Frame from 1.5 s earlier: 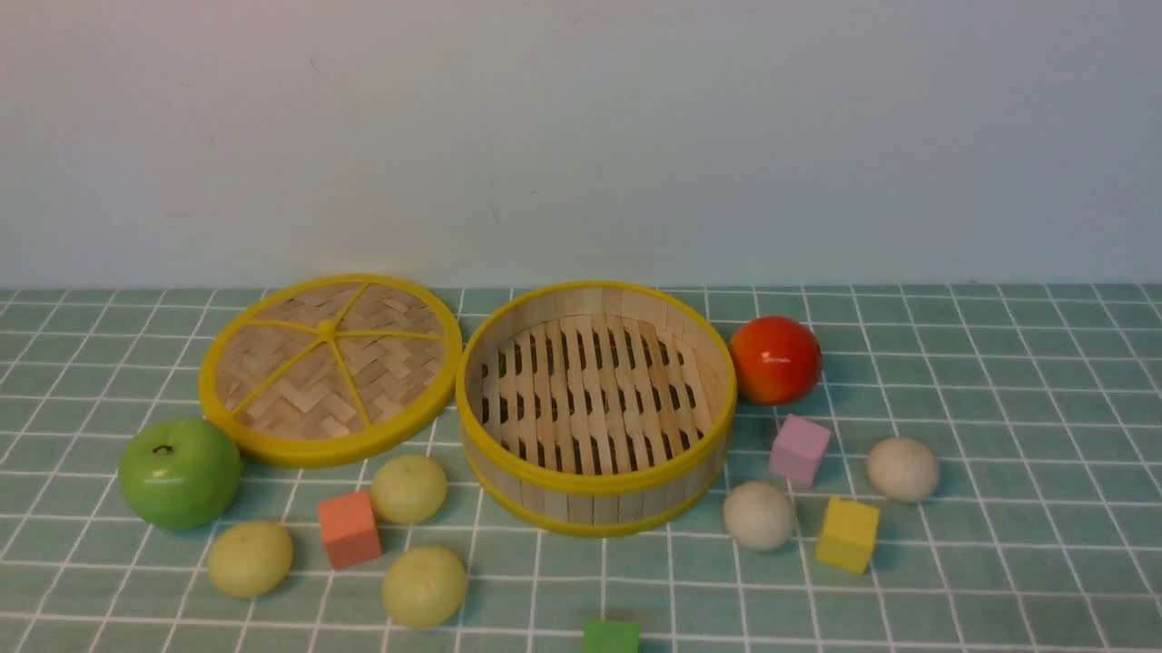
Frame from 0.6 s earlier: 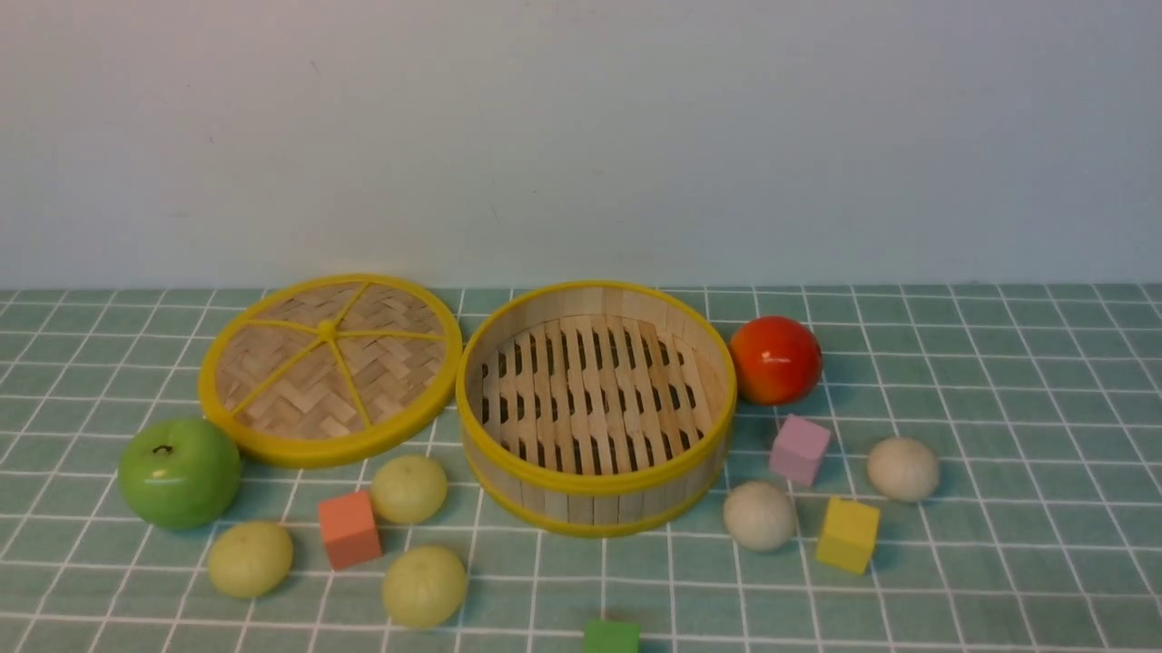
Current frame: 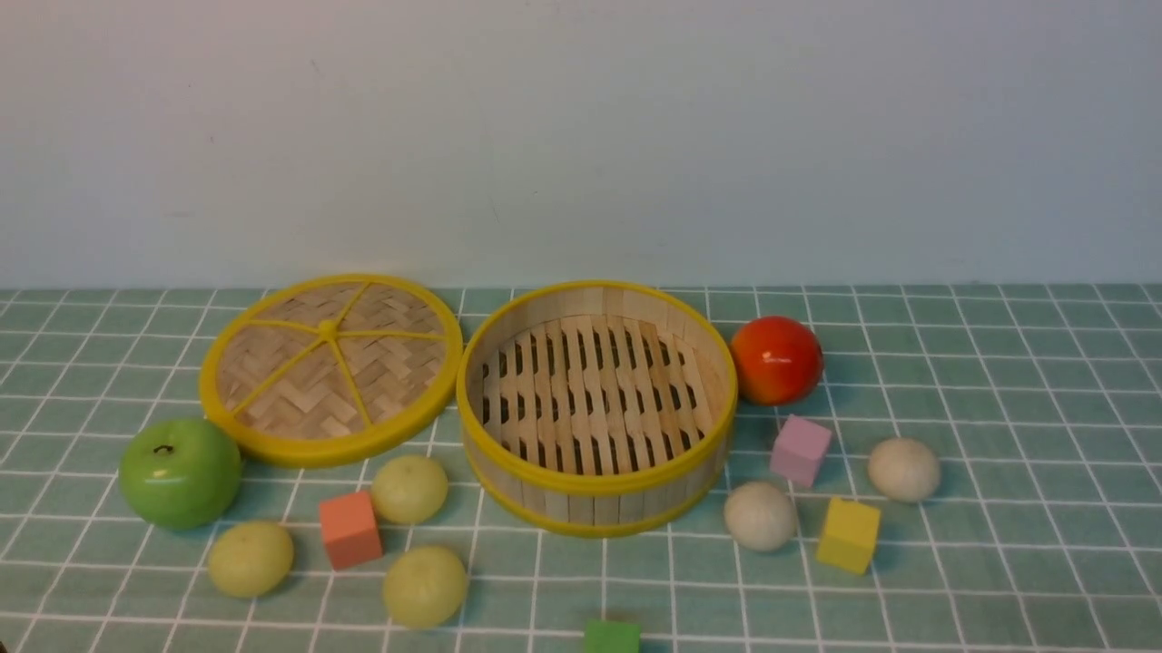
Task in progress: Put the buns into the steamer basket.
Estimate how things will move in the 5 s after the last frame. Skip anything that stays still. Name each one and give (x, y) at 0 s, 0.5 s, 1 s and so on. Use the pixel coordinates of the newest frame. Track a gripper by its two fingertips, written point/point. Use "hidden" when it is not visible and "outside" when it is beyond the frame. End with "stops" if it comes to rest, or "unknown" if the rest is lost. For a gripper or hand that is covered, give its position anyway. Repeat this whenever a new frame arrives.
yellow-green bun: (251, 559) (251, 559) (251, 559) (251, 559) (251, 559) (251, 559) (251, 561) (252, 538) (327, 434) (476, 335) (505, 367)
robot's left gripper: outside outside outside outside (212, 483)/(252, 467) (199, 514)/(239, 501) (228, 540)/(266, 527) (244, 549)/(255, 545) (271, 345)/(271, 345) (527, 337)/(527, 337) (516, 392)/(543, 391)

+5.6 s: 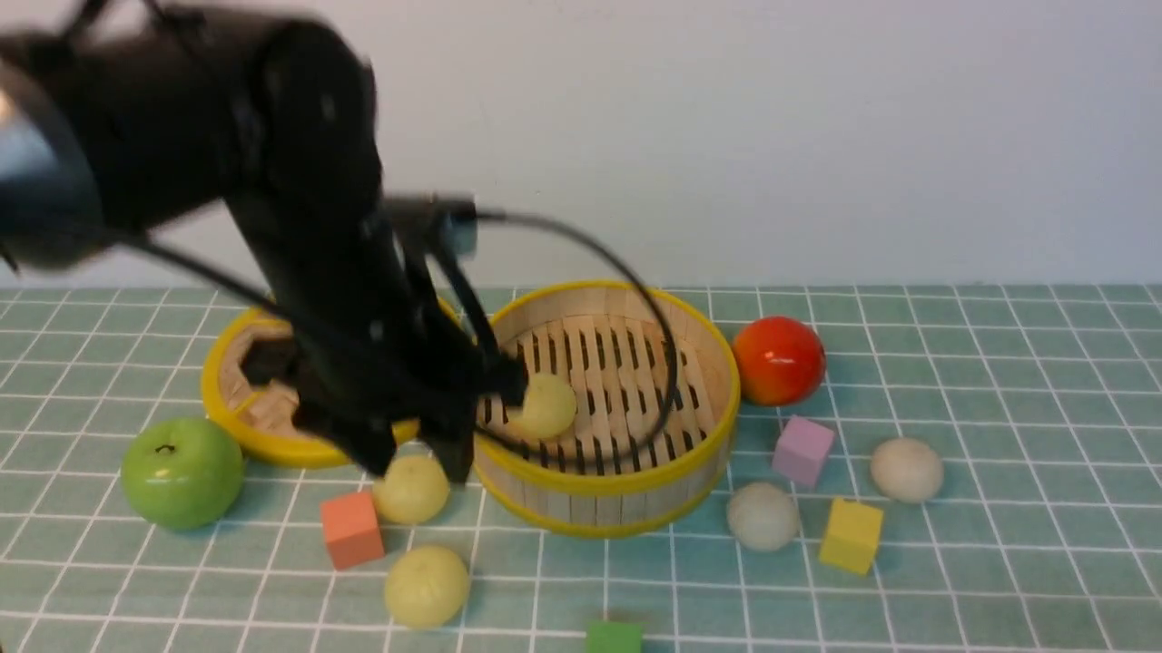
yellow-green bun: (425, 586) (425, 586) (427, 593) (434, 550) (590, 361) (650, 414) (663, 421) (652, 408) stops
robot's left gripper: (385, 449)/(457, 455) (402, 543)/(437, 547) (424, 569)/(428, 569) (434, 527)/(435, 527) (582, 337)/(582, 337) (656, 394)/(656, 394) (694, 416)/(696, 416) (619, 342)/(671, 345) (409, 393)/(471, 404) (374, 430)/(407, 428) (397, 481)/(431, 478)

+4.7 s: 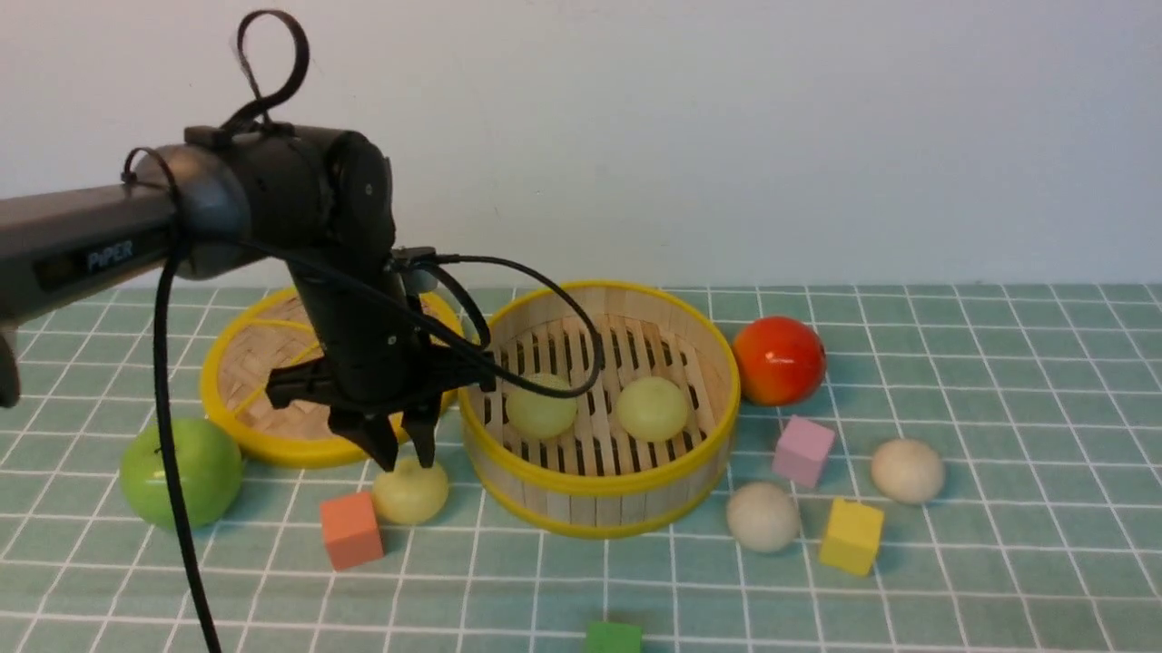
yellow-green bun: (410, 488) (413, 486) (417, 475) (531, 404) (633, 340) (643, 323) (635, 321) (633, 315) (636, 323) stops
robot's left gripper: (394, 457)/(428, 454) (399, 485)/(433, 481) (416, 456)/(417, 456) (483, 247)/(483, 247) (640, 320)/(641, 320) (647, 319)/(650, 319) (635, 281)/(639, 281) (640, 316)/(644, 316) (605, 293)/(655, 295) outside outside

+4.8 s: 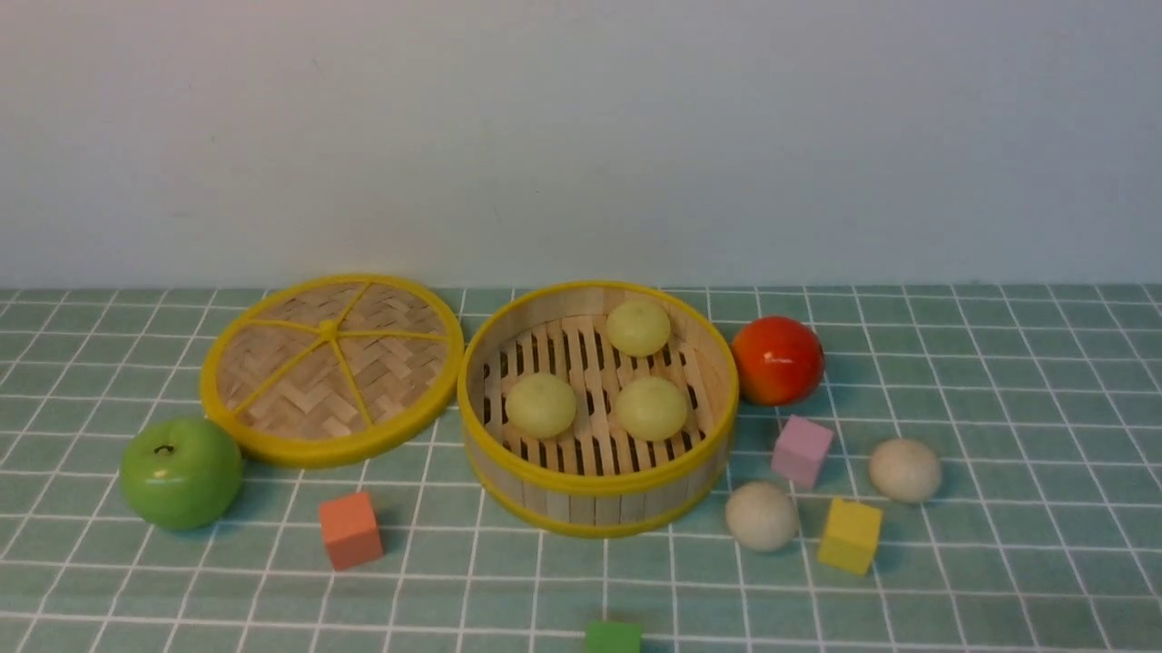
robot's right gripper: outside outside outside outside outside outside outside outside outside (921, 408)/(954, 413) (895, 442)/(929, 444)

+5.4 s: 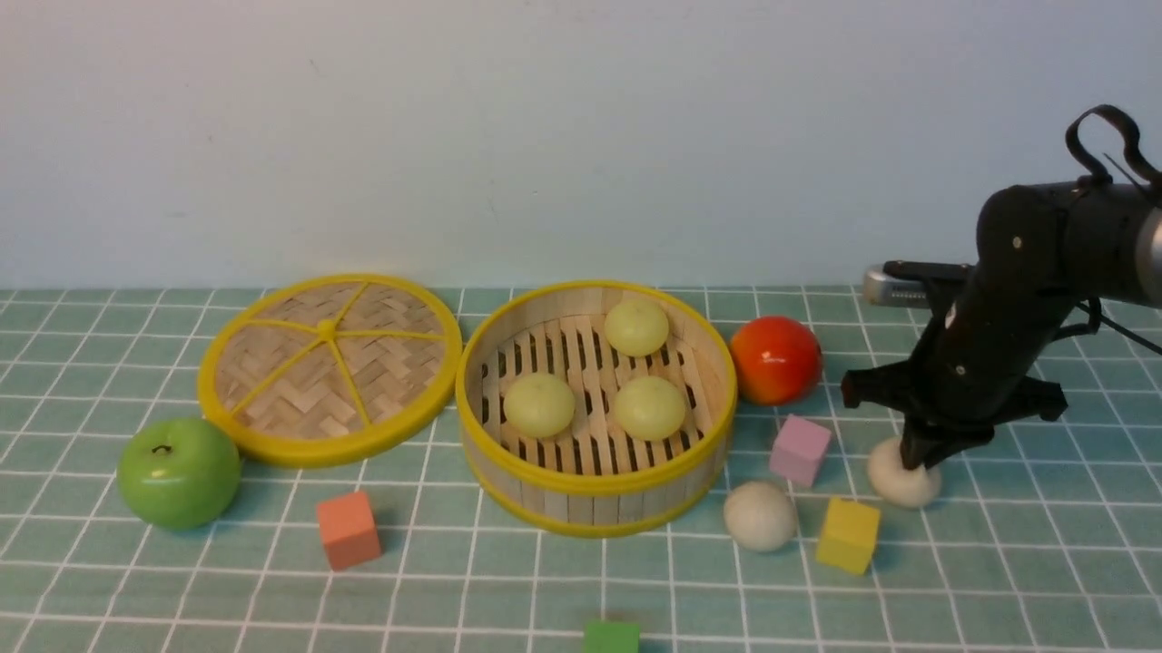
white bun: (904, 473) (777, 336) (599, 405) (589, 443) stops
white bun: (761, 515) (761, 515) (761, 515) (761, 515) (761, 515) (758, 514) (759, 516) (760, 516) (719, 469) (609, 353) (561, 332)
robot's right gripper: (907, 460)/(913, 460) (736, 302)/(739, 302) (597, 400)/(600, 401) (581, 419)/(607, 419) (764, 512)/(803, 505) (758, 500)/(793, 498) (741, 495)/(775, 495) (739, 505)/(769, 505) (726, 391)/(730, 391) (575, 253)/(577, 254) (564, 312)/(581, 313)

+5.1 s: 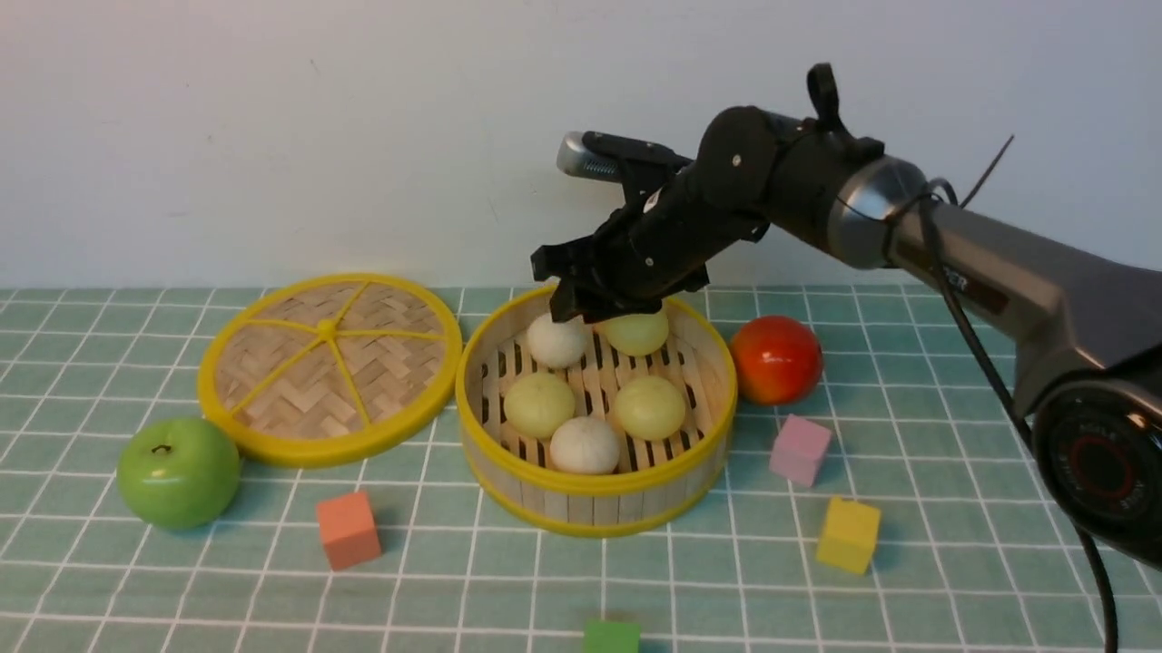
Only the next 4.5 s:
robot's right gripper: (557, 309)/(585, 311) (735, 116)/(741, 115) (939, 320)/(939, 320) (960, 399)/(962, 398) outside outside outside stops

